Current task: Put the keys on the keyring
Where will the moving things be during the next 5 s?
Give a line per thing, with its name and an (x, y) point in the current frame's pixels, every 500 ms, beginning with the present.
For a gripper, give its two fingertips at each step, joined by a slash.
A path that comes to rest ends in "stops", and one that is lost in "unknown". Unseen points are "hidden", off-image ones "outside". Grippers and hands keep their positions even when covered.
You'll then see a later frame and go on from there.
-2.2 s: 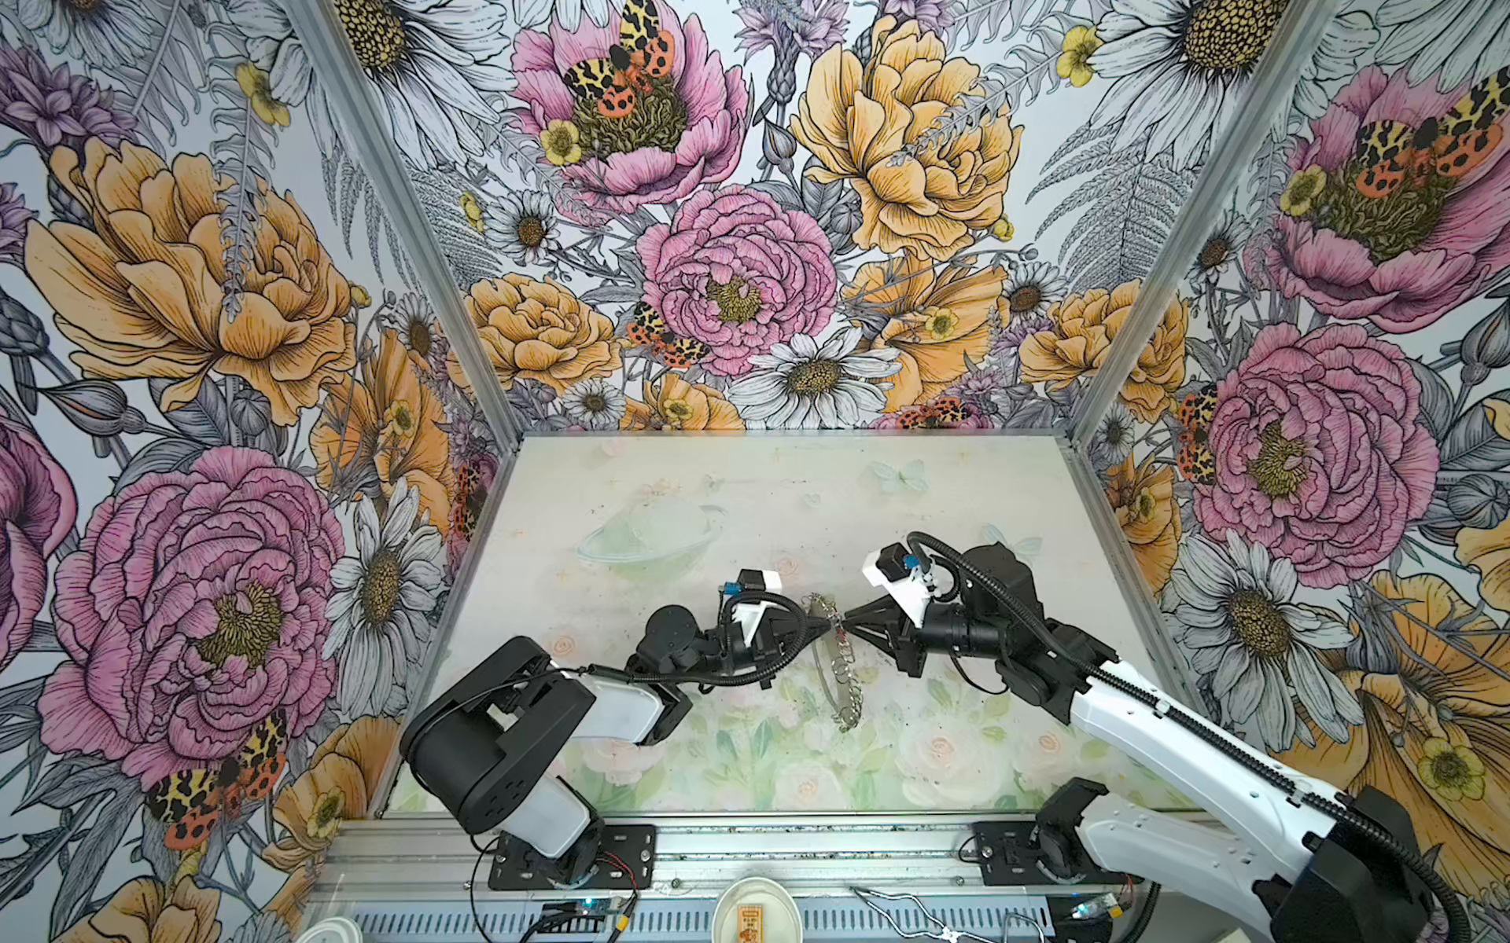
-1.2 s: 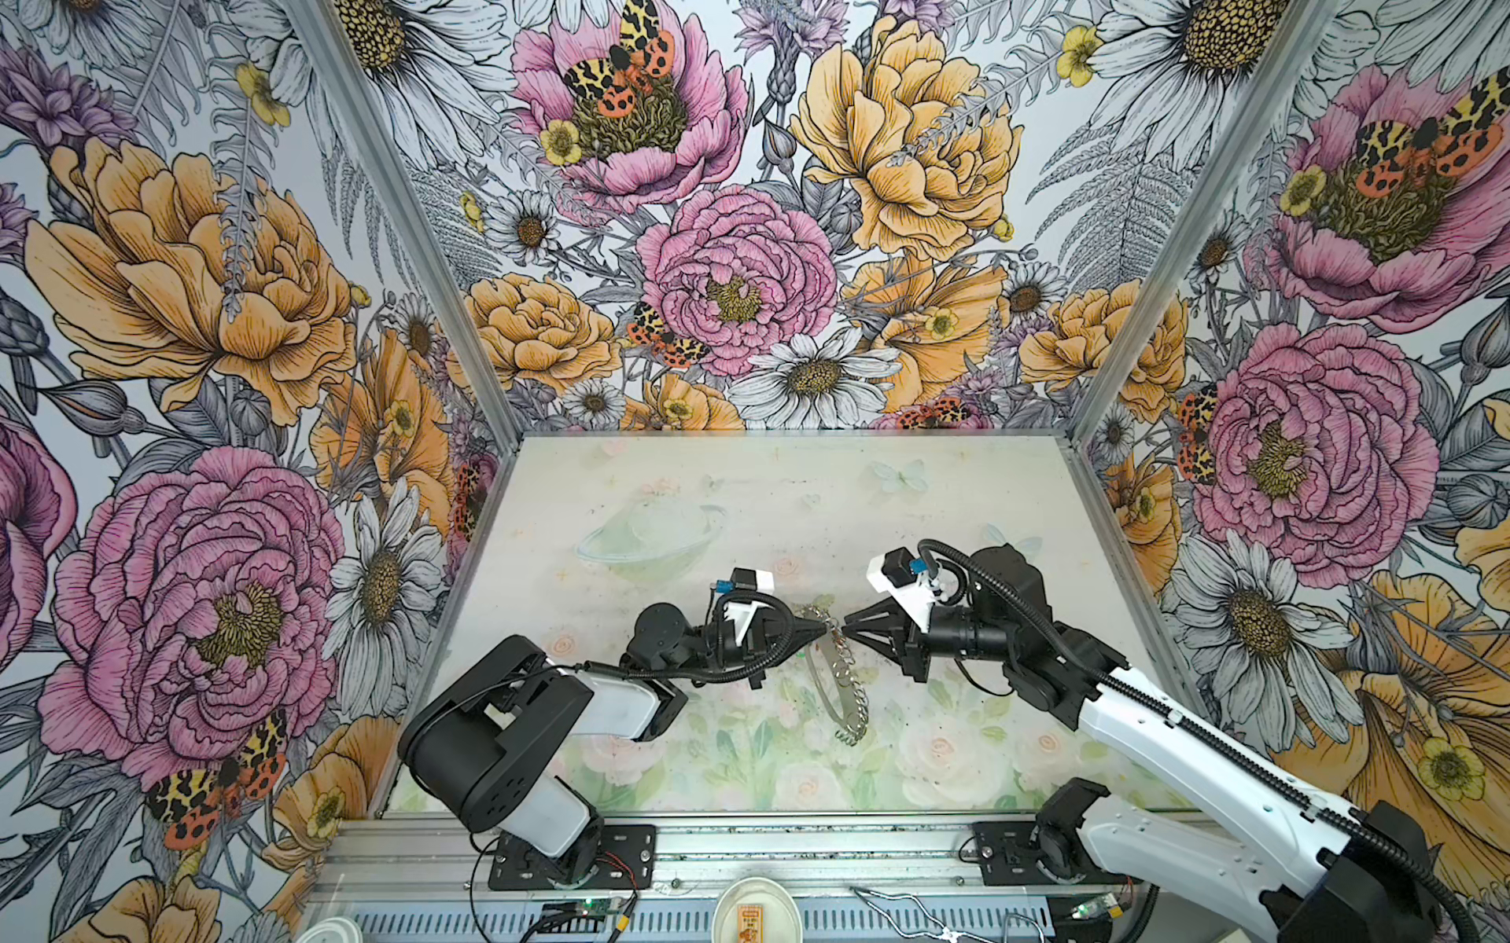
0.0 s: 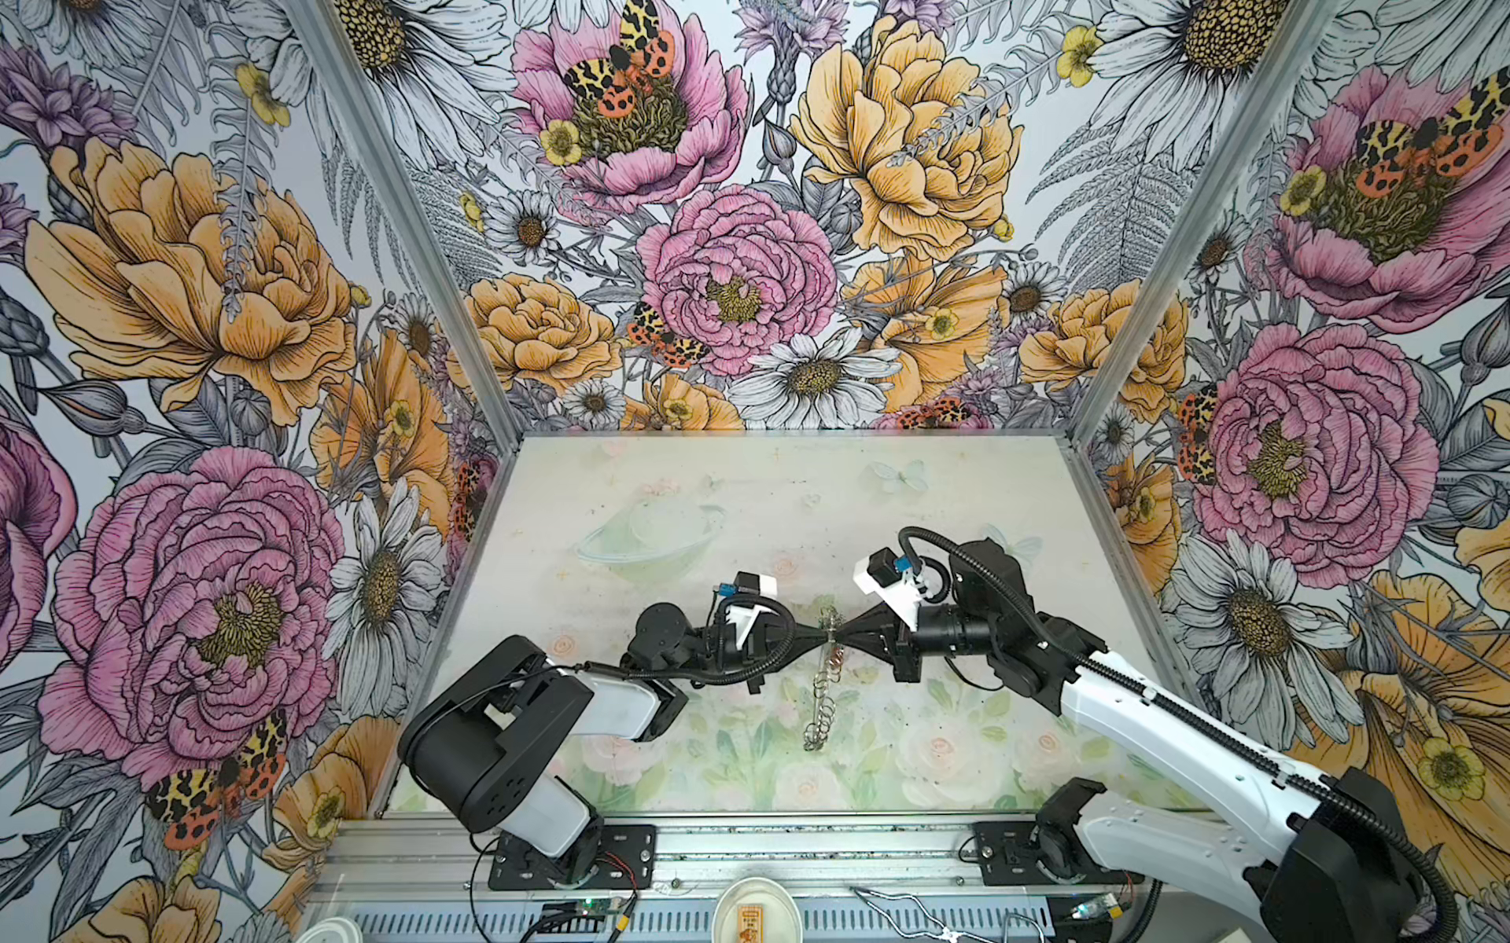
robot's right gripper: (834, 636)/(834, 636) (831, 640)/(832, 639) (829, 651)/(829, 650) (832, 649)/(833, 648) (838, 639)/(845, 623) (838, 629)/(842, 622) (830, 632)/(833, 627) (853, 613)/(855, 608) (840, 635)/(842, 629) stops

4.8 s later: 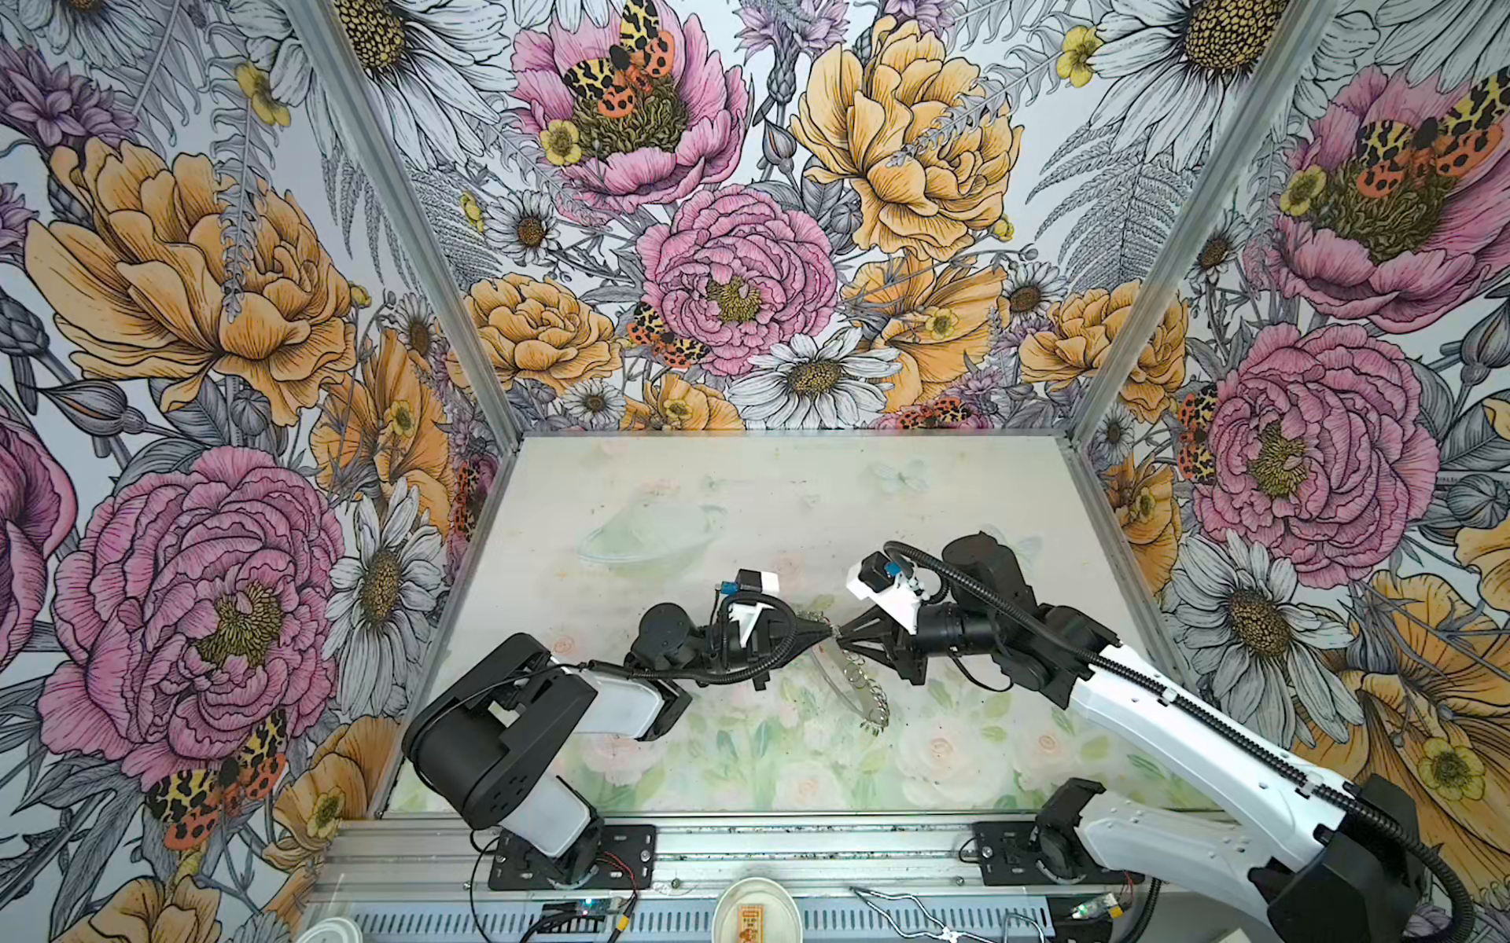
large metal keyring with small rings: (845, 670) (843, 680) (828, 683) (819, 674) (820, 686) (822, 691) (825, 686) (826, 681) stops

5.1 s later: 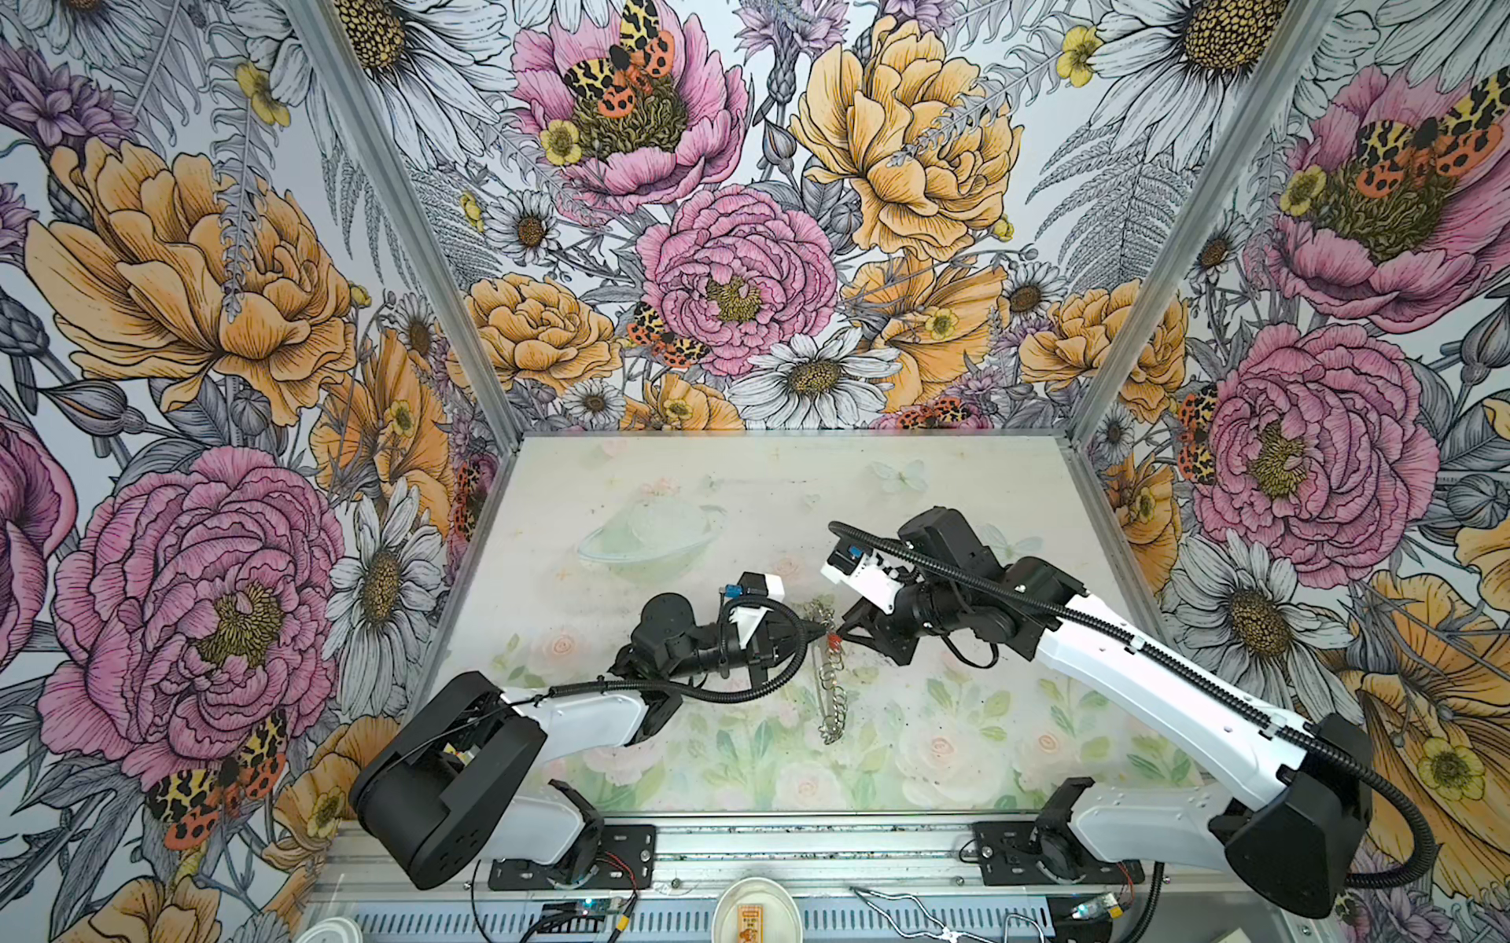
robot's right gripper: (841, 633)/(847, 621) (837, 633)/(841, 625) (832, 647)/(835, 639) (848, 643)/(851, 635) (839, 638)/(846, 620) (835, 641)/(837, 637) (832, 648)/(832, 648) (830, 651)/(833, 641) (848, 631)/(854, 614) (843, 633)/(846, 625) (841, 637)/(844, 629)

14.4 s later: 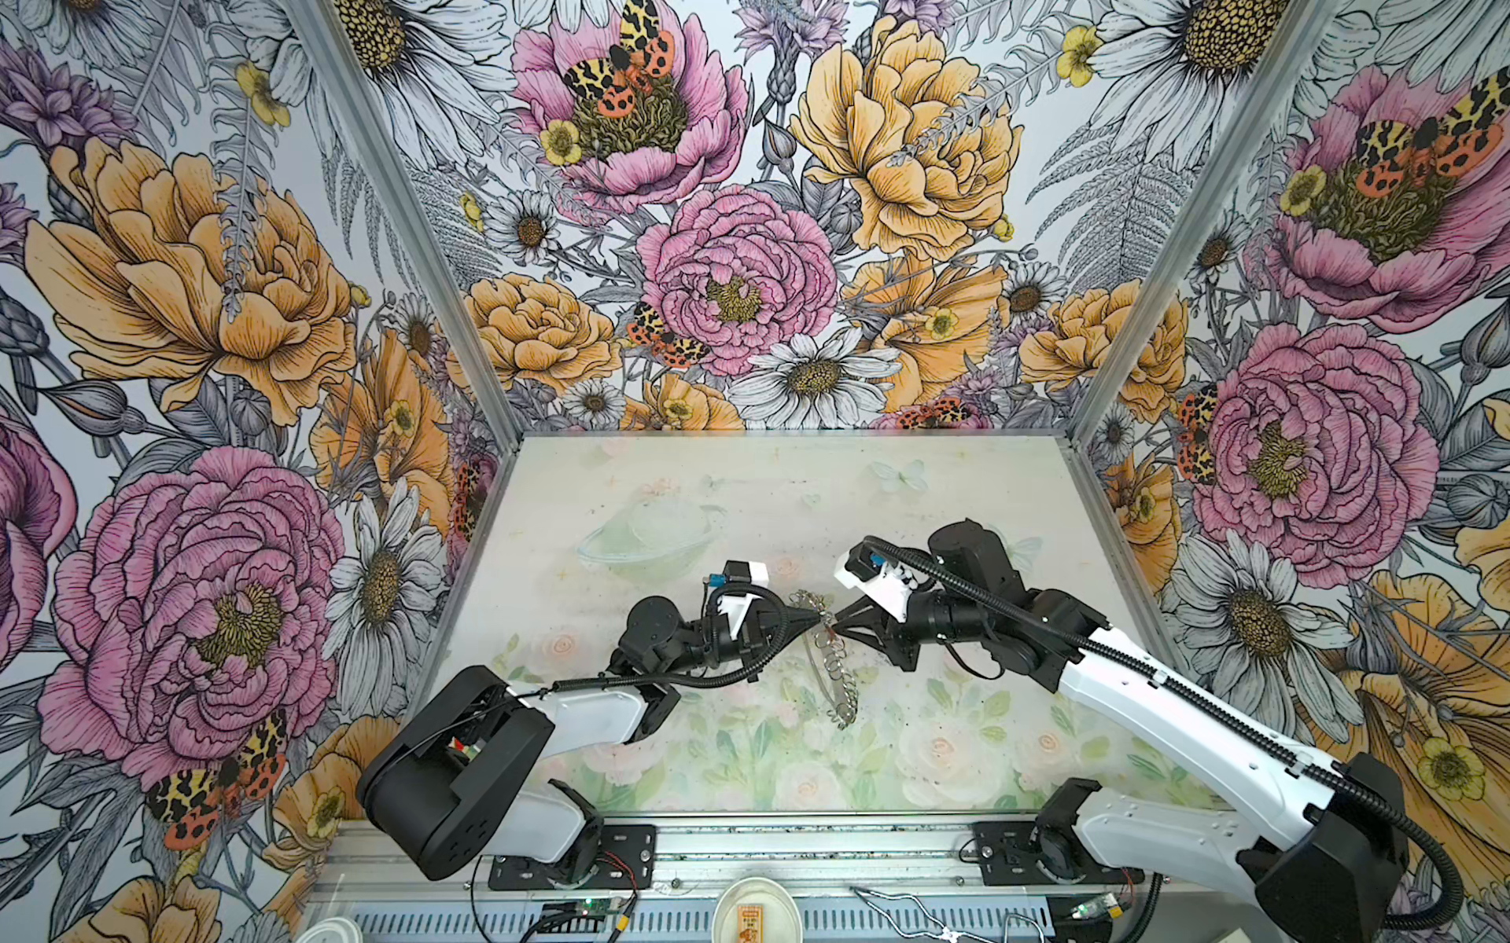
large metal keyring with small rings: (828, 658) (821, 667) (814, 677) (810, 681) (809, 684) (820, 684) (829, 684) (834, 676) stops

